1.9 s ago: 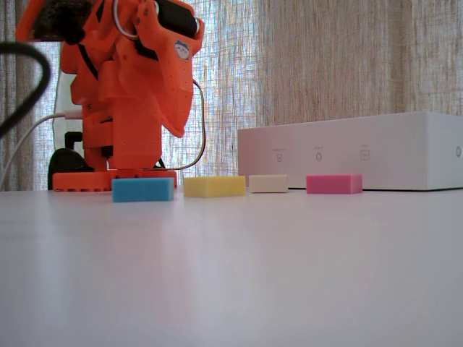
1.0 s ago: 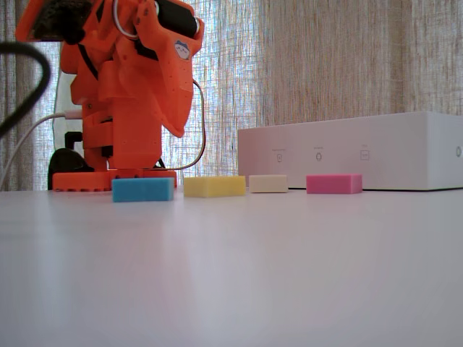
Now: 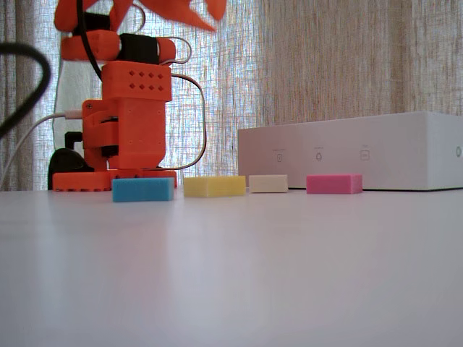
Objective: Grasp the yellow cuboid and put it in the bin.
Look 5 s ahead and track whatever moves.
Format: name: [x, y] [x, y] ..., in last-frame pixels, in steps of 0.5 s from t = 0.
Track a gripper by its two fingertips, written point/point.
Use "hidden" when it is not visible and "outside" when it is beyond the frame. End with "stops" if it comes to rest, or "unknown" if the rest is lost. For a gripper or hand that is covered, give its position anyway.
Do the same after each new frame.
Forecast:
yellow cuboid: [214, 187] [214, 187] [214, 187] [214, 187] [214, 187] [209, 186] [227, 149] [306, 12] [333, 71] [349, 107] hidden
orange gripper: [215, 30]/[218, 20] outside [200, 135]/[264, 102] [183, 174]/[242, 155] [186, 193]/[247, 179] [188, 191]/[220, 189] [190, 190]/[216, 189] outside outside [350, 78]/[373, 57] [376, 19]/[378, 0]

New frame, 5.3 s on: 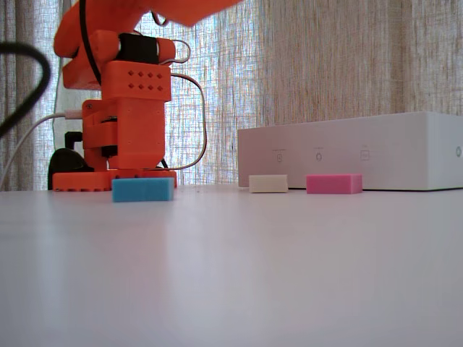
orange gripper: outside [188, 129]/[207, 100] [185, 130]/[187, 125] stops

